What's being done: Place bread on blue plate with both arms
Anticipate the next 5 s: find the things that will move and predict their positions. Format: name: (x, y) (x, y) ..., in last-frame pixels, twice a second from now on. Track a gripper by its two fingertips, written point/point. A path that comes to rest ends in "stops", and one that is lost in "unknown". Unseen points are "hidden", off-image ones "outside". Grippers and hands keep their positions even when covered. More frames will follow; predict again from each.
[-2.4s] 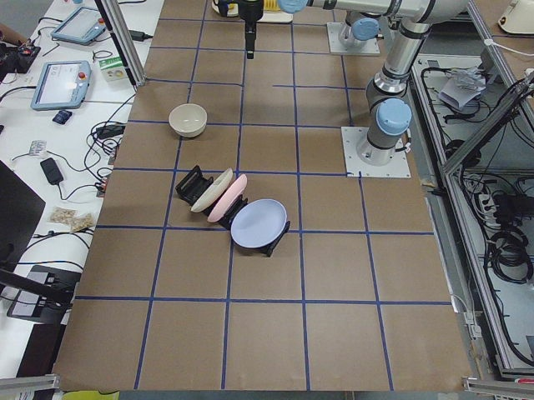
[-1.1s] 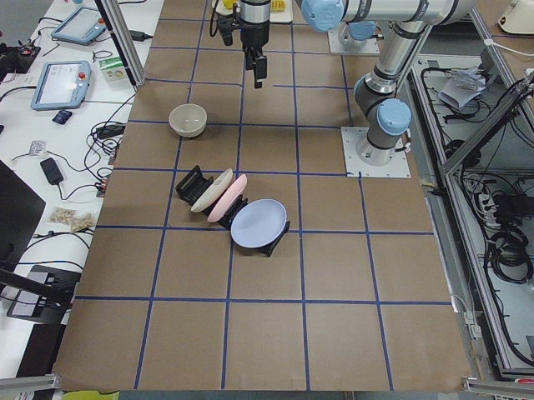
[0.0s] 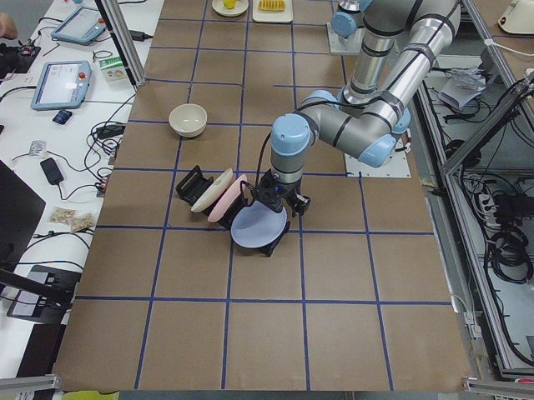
blue plate: (259, 223) (259, 223) (259, 223) (258, 224) (257, 224) (256, 224) (263, 216) (271, 205) (264, 166) (253, 120) (243, 76)
right gripper: (280, 222)/(285, 218) (277, 243)/(285, 236) (269, 244)/(279, 237) (267, 243)/(275, 236) (267, 241)/(273, 236) (267, 240)/(271, 236) (271, 230)/(274, 227) (276, 217)/(279, 214) (268, 179)/(271, 176) (256, 135)/(259, 132) (245, 92)/(248, 90)

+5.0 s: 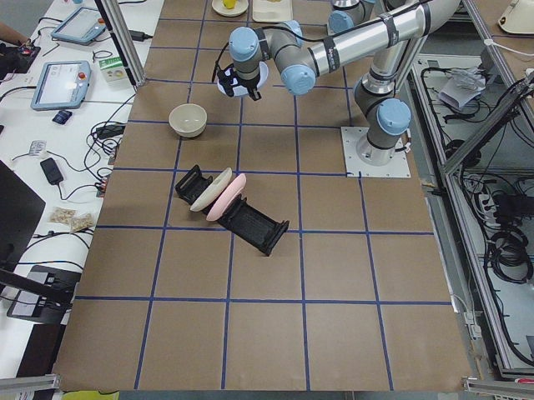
yellow ridged bread: hidden hidden hidden (251, 23) (249, 37) (246, 58) (244, 75) (245, 77) stops
right gripper: (245, 93)/(248, 90) (244, 83)/(246, 80) (244, 85)/(246, 82) (245, 89)/(246, 86) (247, 82)/(248, 78) (250, 69)/(251, 65) (252, 60)/(253, 55) (252, 62)/(253, 58) stops
left gripper: outside outside outside (246, 25)/(246, 20) (244, 39)/(244, 34) (242, 59)/(242, 54) (240, 76)/(240, 71) (242, 78)/(242, 73) (242, 81)/(243, 74) (240, 82)/(244, 72) outside

